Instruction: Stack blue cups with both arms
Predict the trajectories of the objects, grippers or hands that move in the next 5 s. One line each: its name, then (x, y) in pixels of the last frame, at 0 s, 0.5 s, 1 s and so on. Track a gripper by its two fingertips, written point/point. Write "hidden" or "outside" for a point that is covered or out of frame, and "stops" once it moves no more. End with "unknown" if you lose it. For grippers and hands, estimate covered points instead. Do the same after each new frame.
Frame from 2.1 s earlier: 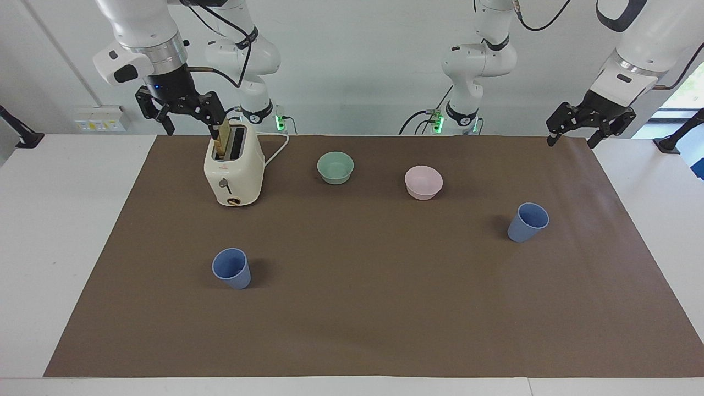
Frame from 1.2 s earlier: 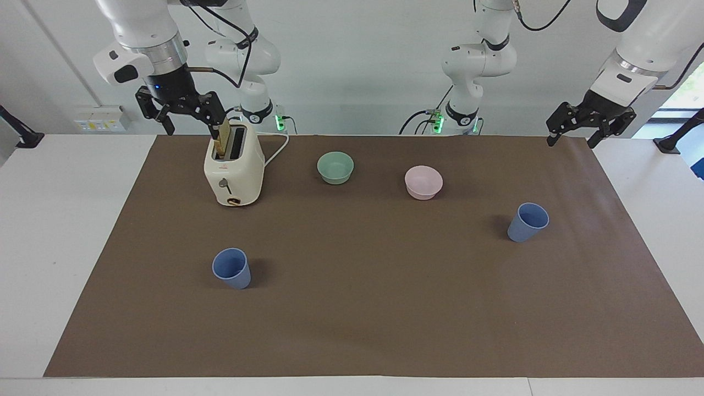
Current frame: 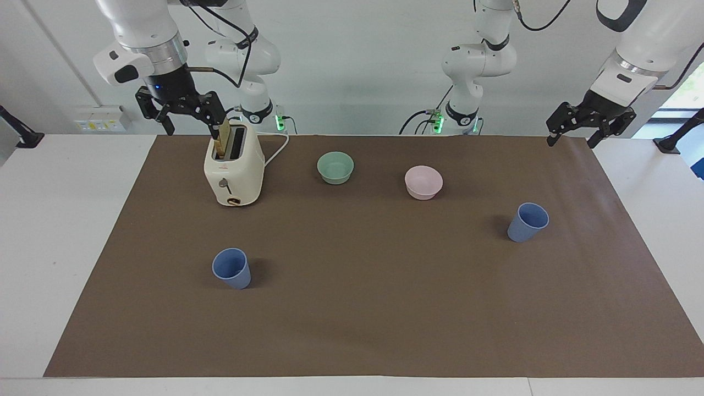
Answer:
blue cup: (528, 222) (528, 222) (528, 222) (528, 222) (528, 222) (528, 222) (528, 222) (529, 223) (522, 224) (482, 227) (417, 228)
robot's left gripper: (553, 143)/(590, 145) (553, 143)/(590, 145) (552, 143)/(590, 144) (551, 139)/(589, 141) (554, 158)/(588, 157) (548, 194)/(577, 190) (535, 213)/(561, 207) (532, 217)/(543, 213) (547, 218)/(548, 217) (490, 220)/(491, 220) (423, 220)/(424, 219)

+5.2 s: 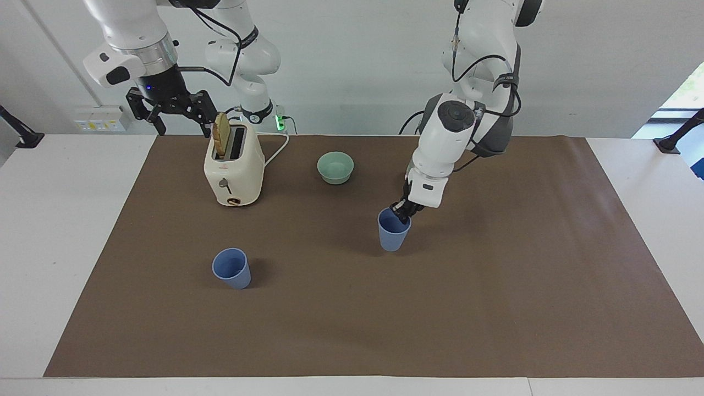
blue cup: (394, 229) (382, 233) stops
blue cup: (232, 268) (232, 268) (232, 268) (232, 268) (232, 268) (232, 268) (232, 268) (232, 268) (232, 268) (237, 263) (268, 233)
robot's left gripper: (405, 222)/(406, 222) (392, 227)/(394, 227) (391, 230)/(392, 229) (394, 233)/(418, 223) (445, 214)/(476, 209) (492, 195)/(525, 194) (526, 188)/(560, 190) (542, 166)/(579, 169) (553, 142)/(593, 145) (552, 139)/(592, 142) (552, 137)/(592, 140)
robot's right gripper: (165, 132)/(207, 135) (163, 133)/(205, 134) (162, 134)/(205, 136) (169, 150)/(212, 152) (179, 204)/(219, 205) (181, 243)/(219, 244) (187, 264)/(222, 265) (202, 266)/(231, 267) (212, 267)/(224, 267) (217, 266)/(219, 266) (249, 227)/(250, 227)

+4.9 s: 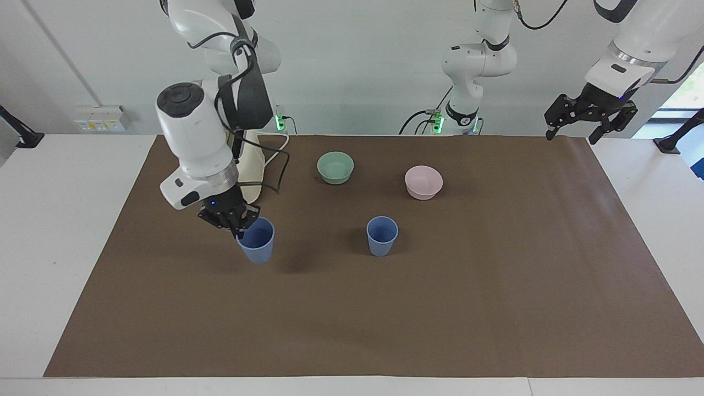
blue cup: (256, 240) (323, 206) (367, 196) (383, 207) (385, 216) (386, 222) (385, 226) (384, 227) stops
robot's right gripper: (238, 236)/(239, 236) (311, 197)/(313, 197) (353, 188)/(354, 188) (365, 205)/(367, 205) (369, 211)/(370, 211) (371, 218)/(373, 218) (370, 222)/(372, 222) (369, 223)/(370, 223) (367, 223)/(371, 223) (349, 215)/(369, 216) (249, 182)/(286, 188)

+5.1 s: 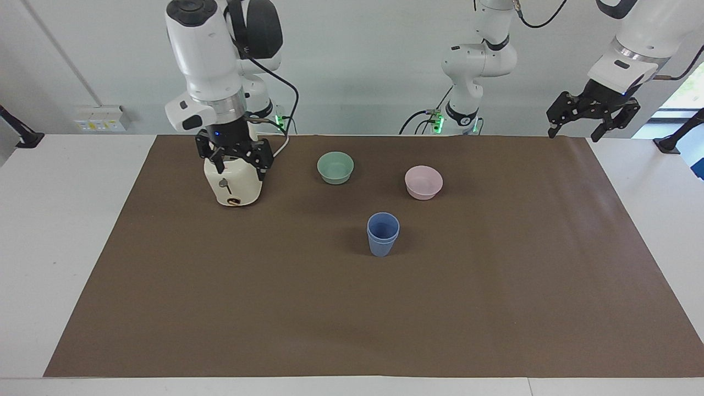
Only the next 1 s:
robot's right gripper: (224, 172)/(262, 178) (190, 131)/(230, 136) (189, 128)/(229, 131)

